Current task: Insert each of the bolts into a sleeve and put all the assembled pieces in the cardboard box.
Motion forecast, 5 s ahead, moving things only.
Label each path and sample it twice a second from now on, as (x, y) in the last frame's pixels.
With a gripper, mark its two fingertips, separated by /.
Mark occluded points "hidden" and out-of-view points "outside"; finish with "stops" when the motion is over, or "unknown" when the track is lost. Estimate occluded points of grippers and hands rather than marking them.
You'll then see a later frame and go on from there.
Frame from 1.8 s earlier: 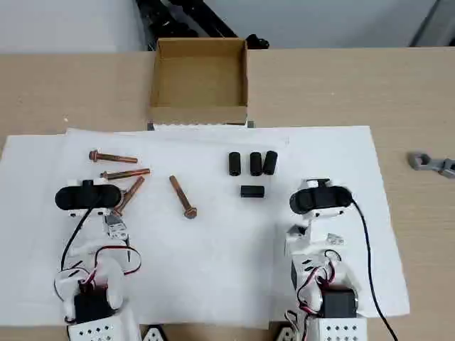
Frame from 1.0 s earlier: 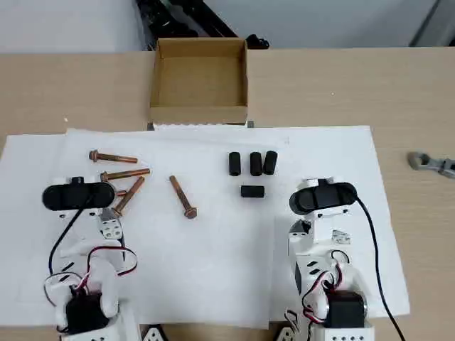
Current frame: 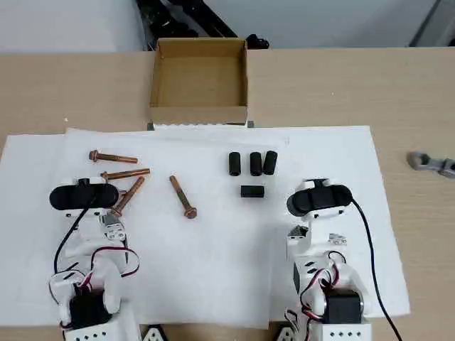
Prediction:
left gripper: (100, 212)/(107, 211) (100, 212)/(107, 211) (100, 212)/(107, 211) (96, 204)/(103, 203) (92, 196)/(100, 195) (82, 179)/(90, 178) (78, 162)/(87, 157) (84, 161)/(94, 150) (91, 166)/(101, 148) (94, 166)/(102, 148) (97, 164)/(104, 152)
right gripper: (299, 227)/(307, 225) (300, 227)/(307, 226) (300, 227)/(308, 226) (301, 226)/(309, 224) (302, 224)/(310, 223) (309, 209)/(317, 207) (306, 181)/(316, 179) (283, 165)/(295, 162) (262, 163)/(275, 159) (258, 163)/(271, 159) (257, 163)/(270, 159)

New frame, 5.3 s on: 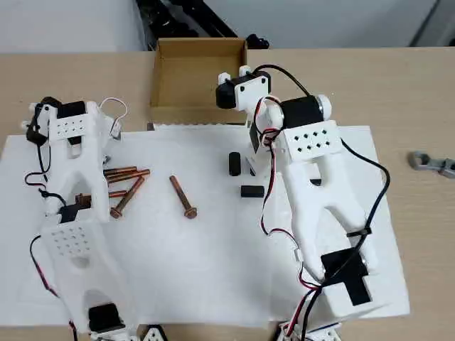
copper flange bolt: (113, 171) (113, 171) (113, 171) (113, 170) (111, 169) (109, 163) (118, 147) (106, 157) stops
copper flange bolt: (124, 176) (124, 176) (124, 176) (124, 176) (125, 179) (121, 192) stops
left gripper: (101, 166)/(107, 158) (90, 156)/(96, 148) (95, 175)/(111, 155) (95, 183)/(112, 163) (96, 175)/(103, 164) (96, 161)/(103, 153) (108, 142)/(117, 137) (99, 147)/(109, 145) stops
right gripper: (257, 163)/(270, 159) (257, 163)/(270, 159) (257, 163)/(270, 158) (257, 163)/(270, 158) (257, 163)/(270, 158) (256, 163)/(270, 159) (246, 161)/(264, 159) (225, 157)/(248, 158) (224, 163)/(246, 162) (226, 163)/(245, 163) (230, 160)/(243, 159)

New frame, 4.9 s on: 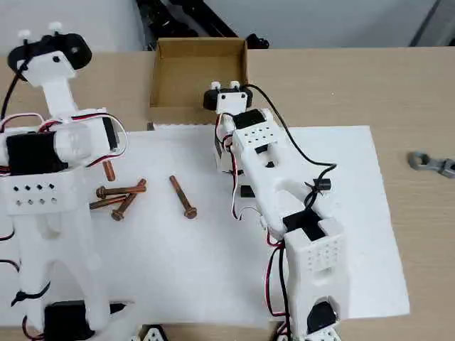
copper flange bolt: (106, 158) (114, 150) hidden hidden hidden (251, 92) (257, 107) (253, 111) (251, 118) (249, 127) (252, 113)
black cylindrical sleeve: (235, 163) hidden (282, 154) (274, 154) (265, 154) (258, 154) (258, 154) (258, 153) (257, 153) (255, 153) (255, 131)
left gripper: (99, 148)/(109, 146) (107, 140)/(118, 138) (146, 109)/(158, 109) (180, 99)/(193, 101) (214, 88)/(228, 92) (243, 83)/(258, 88) (250, 99)/(265, 103) (246, 103)/(261, 107) (243, 111)/(258, 114) (241, 121)/(256, 123) (206, 115)/(220, 117)
right gripper: (229, 163)/(242, 163) (236, 145)/(250, 142) (272, 156)/(291, 150) (264, 158)/(283, 151) (256, 159)/(275, 151) (249, 161)/(268, 152) (249, 161)/(269, 152) (249, 159)/(267, 151) (248, 160)/(265, 152) (246, 160)/(264, 153) (246, 137)/(265, 130)

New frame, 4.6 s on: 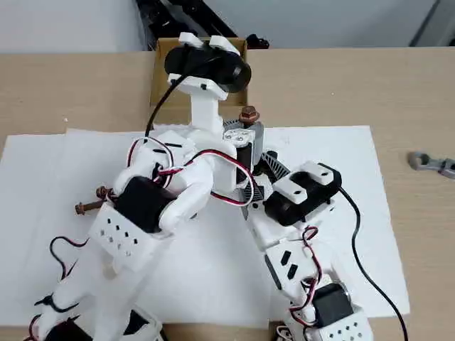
copper flange bolt: (249, 129) (252, 109) (256, 89) (239, 60) (227, 70) (225, 86) (225, 92) (225, 96) stops
copper flange bolt: (121, 191) (121, 191) (121, 191) (121, 191) hidden hidden hidden (120, 191) (119, 188) (119, 180) (116, 143)
black cylindrical sleeve: (255, 153) (256, 125) (256, 97) (239, 63) (227, 71) (225, 86) (225, 91) stops
left gripper: (241, 123)/(256, 125) (197, 113)/(211, 114) (154, 104)/(166, 104) (130, 122)/(142, 122) (121, 146)/(134, 146) (113, 164)/(131, 161) (108, 183)/(130, 173) (105, 194)/(128, 182) (104, 192)/(122, 181) (108, 180)/(117, 172) (107, 141)/(115, 135)
right gripper: (246, 161)/(264, 153) (246, 131)/(265, 124) (247, 100)/(266, 95) (232, 68)/(248, 64) (221, 75)/(235, 71) (222, 80)/(238, 77) (228, 72)/(247, 70) (237, 69)/(257, 69) (245, 74)/(265, 75) (246, 80)/(266, 82) (252, 112)/(270, 118)

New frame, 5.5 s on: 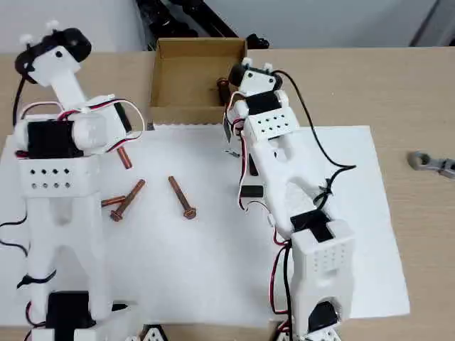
copper flange bolt: (119, 148) (110, 151) (110, 151) (110, 151) (110, 151) (120, 138) (139, 126) (168, 117) (207, 108) (222, 112) (237, 117)
black cylindrical sleeve: (255, 163) (255, 163) (255, 163) (255, 163) (255, 156) (265, 145) (280, 152) (269, 166) (244, 170) (241, 171) (238, 171)
left gripper: (111, 142)/(120, 137) (101, 144)/(110, 139) (101, 144)/(110, 139) (101, 144)/(110, 139) (101, 144)/(110, 139) (111, 132)/(121, 126) (130, 119)/(141, 114) (161, 109)/(172, 106) (201, 101)/(214, 101) (215, 103)/(229, 106) (230, 106)/(245, 110)
right gripper: (233, 152)/(255, 157) (238, 156)/(263, 161) (245, 163)/(268, 163) (249, 163)/(262, 163) (247, 156)/(261, 156) (256, 148)/(273, 146) (270, 158)/(290, 154) (259, 169)/(278, 162) (235, 173)/(253, 165) (232, 174)/(250, 165) (230, 175)/(247, 166)

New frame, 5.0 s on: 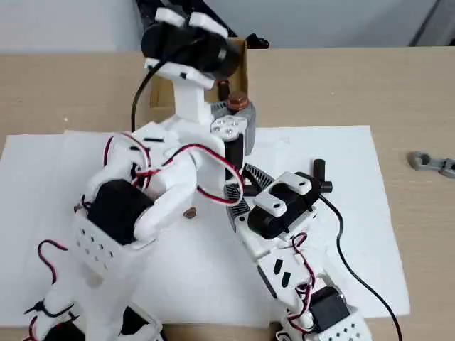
copper flange bolt: (237, 117) (237, 129) (238, 125) (238, 126) (238, 126) (236, 123) (234, 119) (234, 124) (238, 132) (237, 141) hidden
left gripper: (230, 106)/(245, 110) (230, 117)/(246, 121) (231, 114)/(247, 117) (231, 113)/(247, 117) (231, 112)/(247, 116) (229, 110)/(245, 113) (226, 107)/(242, 111) (226, 113)/(242, 117) (232, 130)/(247, 133) (230, 132)/(247, 136) (235, 130)/(248, 134)

